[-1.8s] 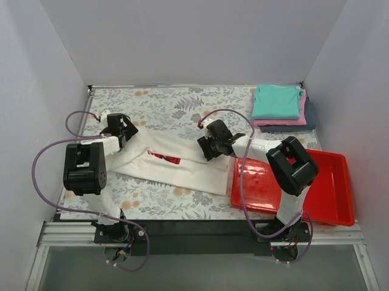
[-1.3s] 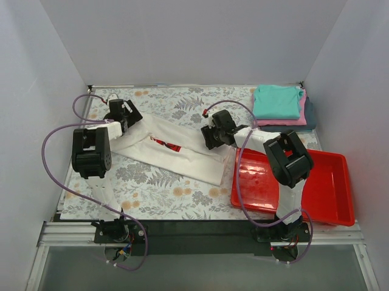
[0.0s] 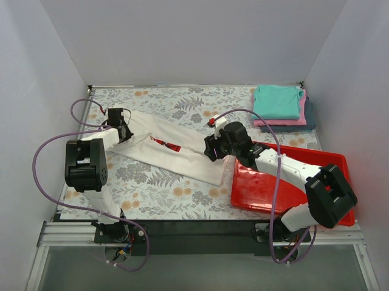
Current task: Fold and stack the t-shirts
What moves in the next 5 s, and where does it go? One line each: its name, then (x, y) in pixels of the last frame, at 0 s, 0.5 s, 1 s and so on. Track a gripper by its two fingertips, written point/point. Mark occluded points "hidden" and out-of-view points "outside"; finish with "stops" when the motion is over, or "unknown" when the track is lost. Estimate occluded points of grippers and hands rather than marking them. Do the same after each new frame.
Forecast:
white t-shirt with red print: (163, 146) (163, 146) (163, 146) (163, 146) (163, 145) (163, 145) (163, 145) (163, 145) (164, 144) (167, 138) (170, 142)
robot's left gripper: (125, 138)/(128, 136) (127, 145)/(129, 144) (128, 155)/(134, 151) (125, 148)/(138, 141) (130, 145)/(142, 138) (129, 143)/(141, 136) (129, 143)/(141, 136) (121, 140)/(134, 132) (120, 143)/(133, 135) (128, 130)/(141, 124) (140, 121)/(153, 116)
robot's right gripper: (205, 152)/(213, 146) (205, 151)/(214, 145) (205, 152)/(213, 146) (207, 153)/(216, 147) (212, 158)/(219, 153) (213, 164)/(215, 163) (209, 173)/(216, 168) (203, 154)/(212, 147) (204, 155)/(212, 149) (202, 159)/(209, 154) (195, 177)/(202, 171)

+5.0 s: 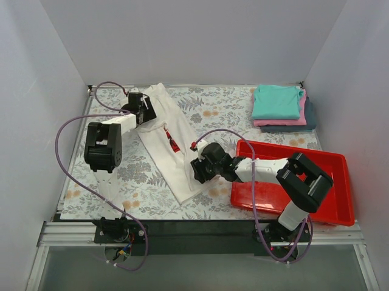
robot's left gripper: (141, 121)/(154, 116) (152, 115)/(165, 113) (150, 108)/(165, 105) (157, 123)/(170, 120) (157, 123)/(170, 120) (158, 121)/(171, 118) (158, 118)/(171, 115) (158, 118)/(171, 115) (158, 118)/(171, 115) (158, 119)/(171, 116) (147, 117)/(162, 113)
robot's right gripper: (195, 178)/(202, 172) (193, 190)/(199, 183) (186, 184)/(194, 176) (177, 195)/(183, 187) (178, 196)/(182, 190) (182, 195)/(183, 193) (187, 200)/(188, 198) (184, 200)/(185, 198) (174, 203)/(176, 200) (165, 208)/(169, 199) (183, 189)/(193, 177)

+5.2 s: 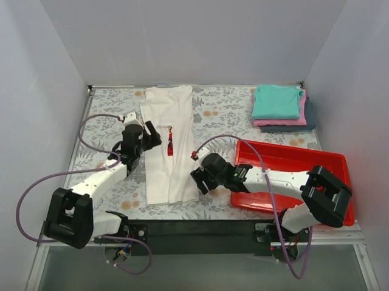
white t-shirt with red print: (170, 143) (170, 143) (170, 143) (170, 143) (172, 143) (173, 142) (173, 142) (174, 143) (178, 148) (181, 158) (181, 150)
robot's left gripper: (144, 139)/(158, 134) (138, 162)/(152, 155) (143, 180)/(158, 172) (147, 187)/(163, 179) (150, 188)/(166, 181) (156, 198)/(170, 193) (160, 203)/(169, 200) (162, 203)/(165, 202) (168, 211)/(171, 211) (172, 216)/(175, 216) (169, 195)/(172, 194)
robot's right gripper: (198, 186)/(209, 176) (195, 191)/(205, 182) (192, 199)/(200, 190) (196, 195)/(199, 193) (204, 189)/(206, 188) (208, 186)/(210, 185) (208, 187)/(210, 185) (209, 188)/(210, 187) (212, 199)/(213, 198) (215, 214)/(216, 212) (207, 181)/(208, 180)

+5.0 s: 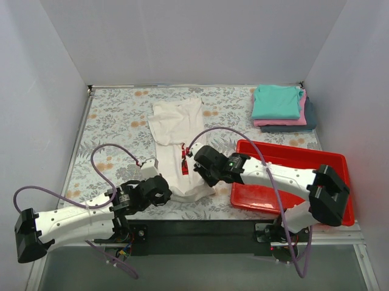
white t-shirt with red print: (181, 150) (181, 144) (180, 140) (180, 138) stops
robot's left gripper: (169, 192)/(171, 191) (161, 166)/(163, 165) (159, 152)/(162, 151) (157, 148)/(160, 147) (148, 132)/(165, 125) (165, 152)/(181, 147) (164, 146)/(179, 140) (160, 135)/(176, 129) (151, 144)/(167, 137) (149, 170)/(165, 163) (151, 174)/(165, 168)
robot's right gripper: (206, 179)/(207, 178) (201, 158)/(203, 156) (201, 143)/(202, 142) (201, 139)/(202, 138) (198, 132)/(209, 125) (194, 146)/(203, 139) (188, 145)/(196, 139) (190, 134)/(198, 129) (200, 146)/(210, 141) (208, 168)/(218, 163) (207, 167)/(215, 163)

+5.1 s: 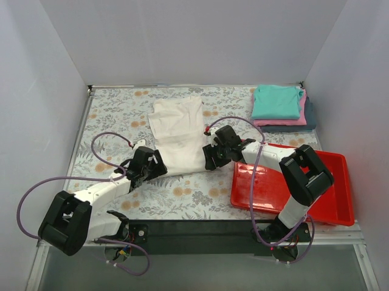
white t-shirt with red print: (179, 137) (179, 137) (182, 143) (189, 157) (196, 171) (196, 173) (196, 166) (196, 163) (197, 160) (197, 157) (199, 154)
robot's left gripper: (152, 174)/(166, 169) (158, 175)/(164, 173) (165, 178)/(167, 177) (176, 195)/(179, 194) (179, 207)/(181, 207) (177, 202)/(179, 202) (172, 183)/(174, 182) (175, 168)/(178, 167) (171, 151)/(173, 150) (174, 146)/(176, 145) (177, 138)/(179, 138)
robot's right gripper: (206, 168)/(214, 163) (205, 169)/(210, 166) (210, 173)/(211, 172) (216, 189)/(217, 188) (222, 209)/(223, 208) (222, 208)/(223, 207) (220, 190)/(221, 189) (218, 172)/(219, 171) (218, 163)/(219, 162) (220, 157)/(221, 156) (221, 150)/(222, 149)

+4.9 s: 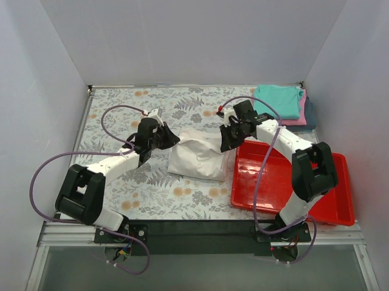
white t-shirt with red print: (199, 155) (200, 151) (201, 148) (201, 147) (196, 147) (188, 148) (182, 148) stops
robot's left gripper: (177, 139)/(179, 138) (178, 138)/(180, 137) (178, 134)/(182, 133) (174, 119)/(187, 116) (190, 139)/(203, 137) (189, 146)/(202, 143) (171, 150)/(184, 145) stops
robot's right gripper: (221, 150)/(222, 150) (221, 145)/(222, 145) (220, 137)/(223, 136) (218, 124)/(230, 120) (210, 152)/(221, 147) (206, 153)/(218, 148) (191, 156)/(202, 149) (203, 147)/(216, 143) (201, 151)/(214, 150) (190, 154)/(203, 154) (181, 154)/(190, 154)

